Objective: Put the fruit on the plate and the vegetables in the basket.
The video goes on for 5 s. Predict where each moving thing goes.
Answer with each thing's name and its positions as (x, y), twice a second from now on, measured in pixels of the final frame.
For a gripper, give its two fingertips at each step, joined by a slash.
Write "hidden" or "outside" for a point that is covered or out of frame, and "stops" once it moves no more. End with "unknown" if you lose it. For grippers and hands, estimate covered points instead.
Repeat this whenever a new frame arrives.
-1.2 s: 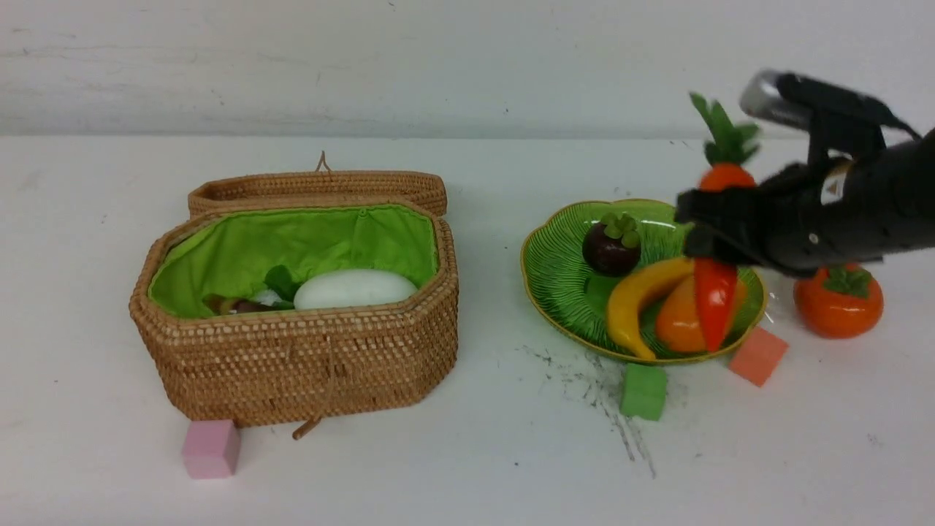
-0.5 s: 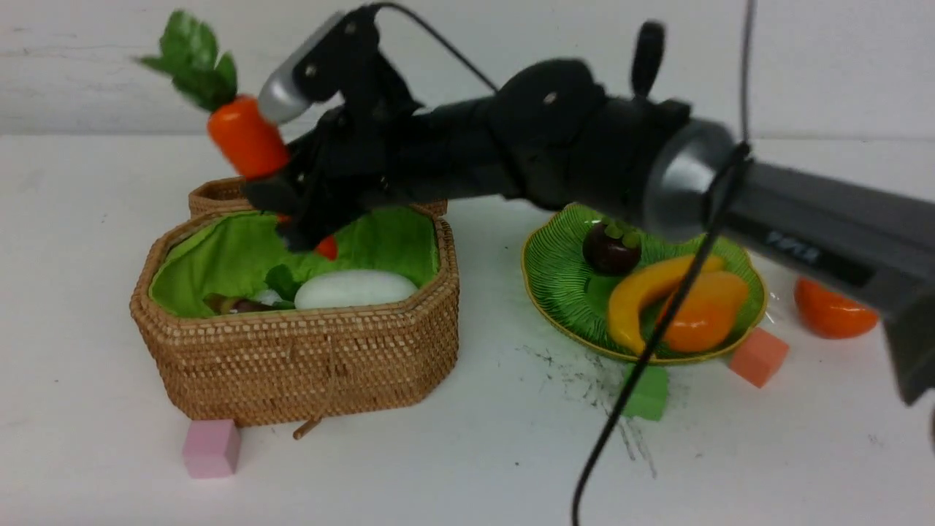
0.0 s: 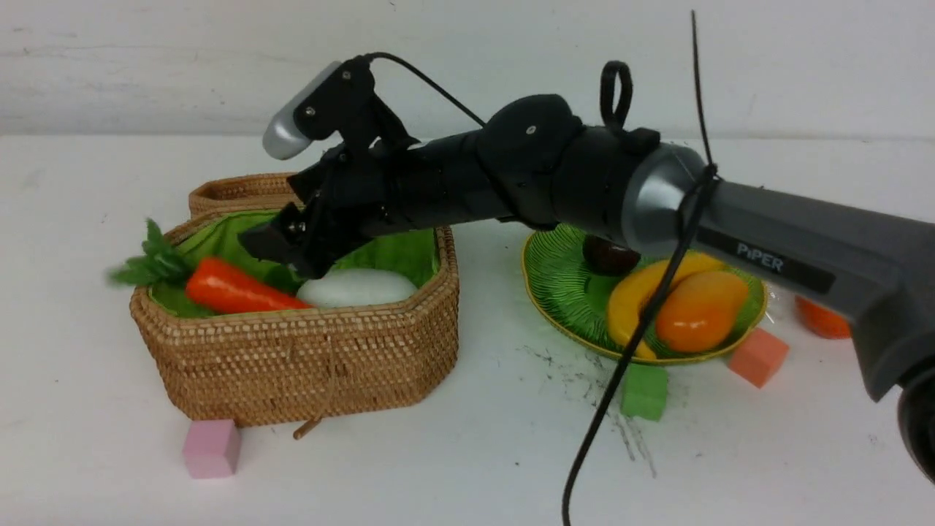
orange persimmon: (839, 298) (839, 298) (839, 298) (839, 298) (818, 283) (706, 193) (666, 209) (653, 225) (657, 228) stops
dark purple mangosteen: (612, 245) (612, 245) (612, 245) (612, 245) (612, 245) (612, 245) (605, 245) (593, 244) stops
robot's right gripper: (254, 244)/(299, 191) (523, 181)/(558, 141) (894, 181)/outside (832, 268)/(892, 291) (807, 275)/(853, 297) (707, 161)/(744, 177) (658, 193)/(698, 206) (692, 142)/(735, 155) outside outside outside

